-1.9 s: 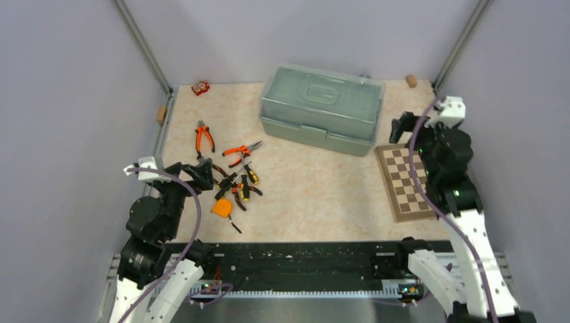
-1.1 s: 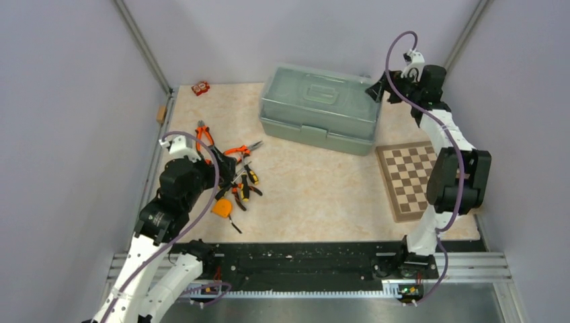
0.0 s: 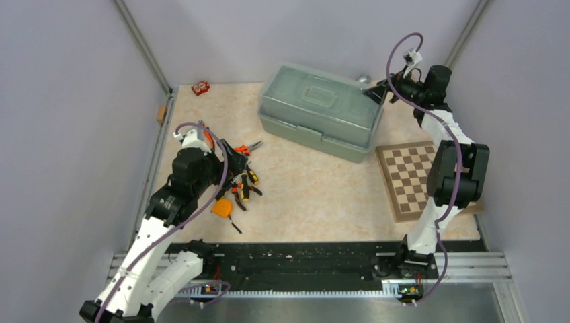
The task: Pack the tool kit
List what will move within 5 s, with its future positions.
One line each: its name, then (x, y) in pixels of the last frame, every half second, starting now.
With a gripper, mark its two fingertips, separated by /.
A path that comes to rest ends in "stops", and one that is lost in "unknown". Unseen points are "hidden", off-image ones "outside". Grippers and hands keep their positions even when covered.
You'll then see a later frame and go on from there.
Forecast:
translucent green toolbox: (322, 112) (312, 127) (308, 135) (316, 136) (331, 139) (340, 141) (343, 144) (336, 146) stops
robot's left gripper: (224, 167)/(245, 157) (227, 162)/(249, 155) (249, 141)/(269, 132) (272, 114)/(289, 103) (299, 136)/(315, 128) (309, 148)/(324, 142) (315, 169)/(331, 165) (295, 164)/(310, 159) (276, 156)/(287, 146) (292, 156)/(295, 144) (295, 156)/(297, 145)
robot's right gripper: (363, 92)/(375, 85) (349, 124)/(364, 117) (346, 139)/(363, 135) (340, 127)/(354, 129) (343, 156)/(357, 156) (366, 132)/(387, 138) (357, 115)/(374, 121) (349, 129)/(367, 130) (356, 128)/(376, 127) (345, 133)/(364, 133) (346, 132)/(361, 133)

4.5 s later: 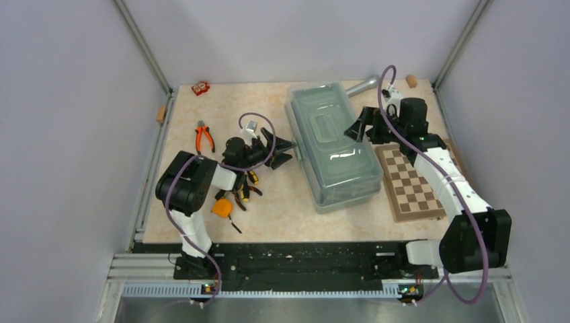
robot's left gripper: (292, 155)/(295, 143) (295, 157)/(297, 146) (298, 155)/(300, 145) (299, 154)/(299, 147) (296, 155)/(299, 147) (291, 148)/(292, 147) (279, 162)/(291, 154) (282, 160)/(299, 155) (277, 166)/(297, 166) (272, 168)/(293, 165) (269, 170)/(289, 166)
robot's right gripper: (345, 132)/(364, 133) (346, 132)/(361, 133) (347, 129)/(359, 129) (347, 125)/(358, 126) (346, 124)/(356, 124) (342, 123)/(354, 123) stops

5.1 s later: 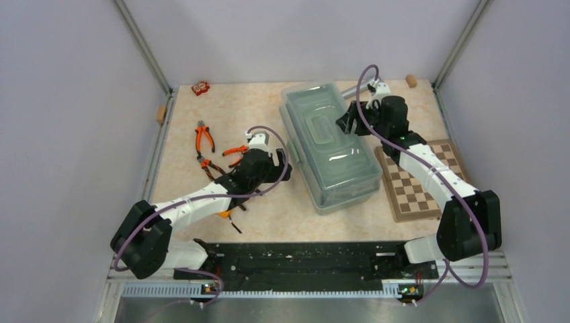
robot's left gripper: (270, 168)/(291, 167) (267, 153)/(285, 169) (279, 146)/(291, 165) (287, 141)/(296, 162) (289, 142)/(297, 162) (289, 141)/(298, 161) (290, 141)/(300, 161) (283, 142)/(299, 160) (264, 143)/(288, 152) (252, 139)/(278, 134) (268, 132)/(288, 122)

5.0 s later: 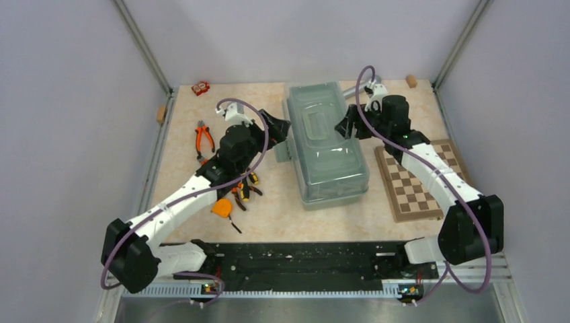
robot's left gripper: (269, 132)/(288, 122) (253, 154)/(270, 140) (240, 167)/(260, 155) (234, 170)/(255, 160) (239, 170)/(259, 161) (249, 167)/(269, 159) (255, 159)/(274, 152) (269, 131)/(285, 122) (289, 121)/(301, 108) (295, 117)/(308, 102) (291, 120)/(305, 105)
robot's right gripper: (336, 128)/(353, 126) (331, 130)/(348, 124) (307, 134)/(317, 128) (307, 132)/(317, 126) (303, 131)/(315, 127) (287, 131)/(296, 129) (291, 128)/(296, 128) (297, 126)/(301, 127) (301, 126)/(305, 127) (304, 126)/(307, 127) (311, 121)/(313, 122)

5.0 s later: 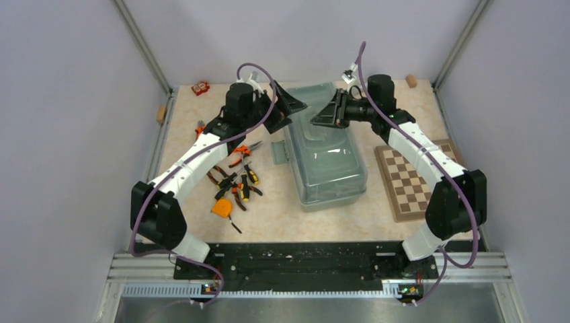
robot's left gripper: (291, 120)/(305, 105) (257, 119)/(275, 107) (235, 143)/(256, 131) (234, 146)/(255, 135) (234, 147)/(255, 136) (234, 149)/(255, 138) (233, 152)/(254, 141) (231, 153)/(252, 142) (231, 153)/(252, 142) (231, 157)/(252, 146) (232, 158)/(253, 147)
robot's right gripper: (311, 121)/(313, 122) (311, 124)/(318, 122) (315, 140)/(324, 129) (307, 144)/(313, 130) (310, 139)/(313, 131) (313, 139)/(320, 128) (307, 144)/(313, 125) (307, 137)/(310, 129) (310, 135)/(311, 132) (315, 131)/(315, 131) (312, 133)/(322, 124)

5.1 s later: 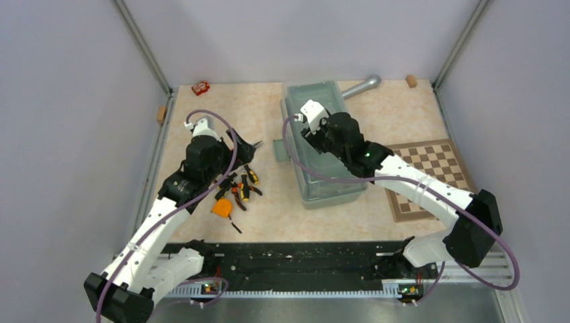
robot's left gripper: (232, 158)/(253, 148) (237, 158)/(257, 150) (235, 158)/(255, 150) (236, 159)/(256, 151) (236, 160)/(257, 151) (236, 160)/(257, 152) (237, 160)/(258, 152) (240, 161)/(261, 153) (261, 140)/(278, 131) (288, 117)/(301, 104) (299, 117)/(311, 102)
robot's right gripper: (312, 134)/(322, 125) (295, 132)/(306, 124) (288, 122)/(299, 121) (282, 129)/(291, 130) (294, 121)/(311, 119) (294, 125)/(312, 123) (299, 119)/(307, 122) stops

